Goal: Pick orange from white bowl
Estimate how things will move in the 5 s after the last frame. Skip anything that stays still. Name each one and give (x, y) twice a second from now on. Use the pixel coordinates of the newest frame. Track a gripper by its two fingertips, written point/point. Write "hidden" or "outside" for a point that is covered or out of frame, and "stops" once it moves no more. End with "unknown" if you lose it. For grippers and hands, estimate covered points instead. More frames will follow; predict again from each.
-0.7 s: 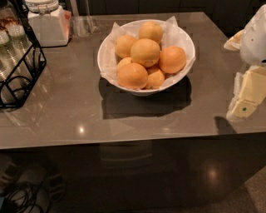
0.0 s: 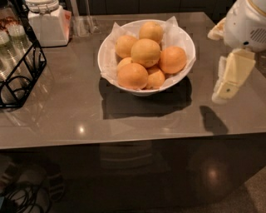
robot gripper: (218, 100)/(209, 36) (208, 83)/(201, 23) (199, 71)/(193, 15) (188, 62)/(185, 11) (182, 60)/(179, 12) (178, 61)/(174, 17) (174, 64)/(171, 24) (171, 68)/(168, 32) (168, 72)/(165, 40) (168, 74)/(166, 45) (168, 74)/(171, 48)

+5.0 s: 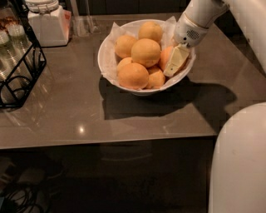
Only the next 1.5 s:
orange: (173, 59) (175, 57) (177, 47) (187, 46)
robot gripper: (168, 74)/(171, 48) (168, 71)/(172, 45) (172, 62)/(174, 35) (181, 63)/(184, 34)

